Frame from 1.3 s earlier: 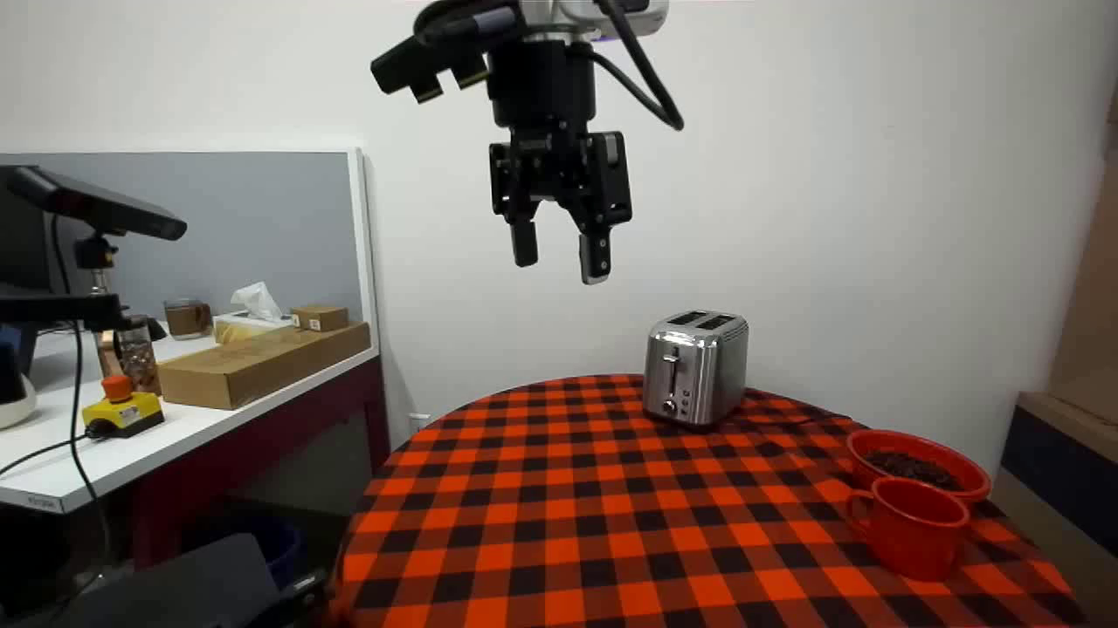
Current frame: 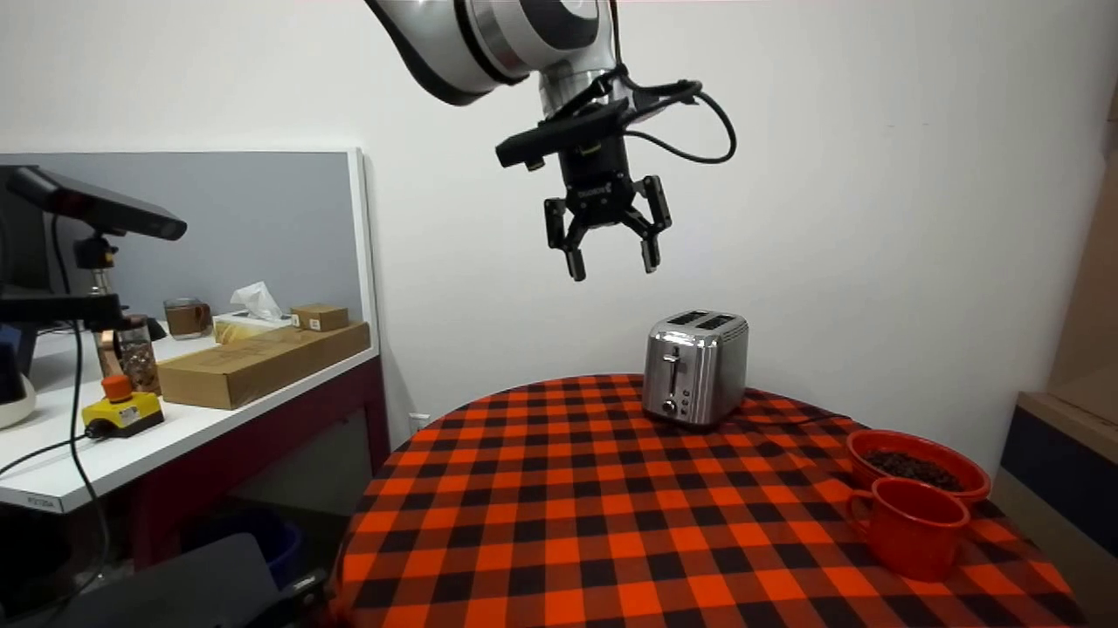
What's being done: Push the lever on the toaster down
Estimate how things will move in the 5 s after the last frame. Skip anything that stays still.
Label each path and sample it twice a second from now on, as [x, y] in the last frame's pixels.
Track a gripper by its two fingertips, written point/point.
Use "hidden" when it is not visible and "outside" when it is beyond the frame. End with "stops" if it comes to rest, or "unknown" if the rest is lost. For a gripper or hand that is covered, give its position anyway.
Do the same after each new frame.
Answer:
black toaster lever: [671, 359] [671, 359] [671, 359] [671, 359] [671, 359] [671, 359] [671, 359] [671, 368] [670, 379] [669, 392] [669, 392]
gripper: [651, 272]/[586, 281] [679, 293]/[635, 298] [665, 308]/[657, 308] [660, 324]/[658, 324] [664, 331]/[662, 331] [672, 341]/[670, 342] [676, 352]/[675, 353] [674, 362]/[673, 362] [671, 379]/[670, 379] [668, 390]/[667, 390] [660, 391]/[649, 393]

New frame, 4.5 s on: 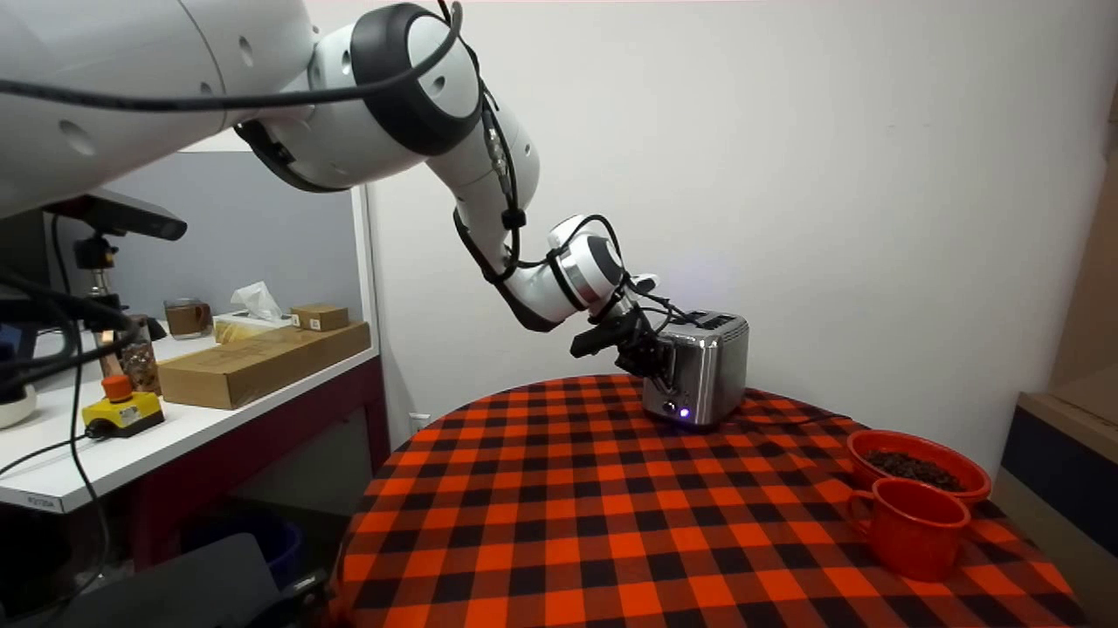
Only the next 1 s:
gripper: [668, 390]/[667, 390] [659, 390]/[647, 393] [684, 359]/[640, 369]

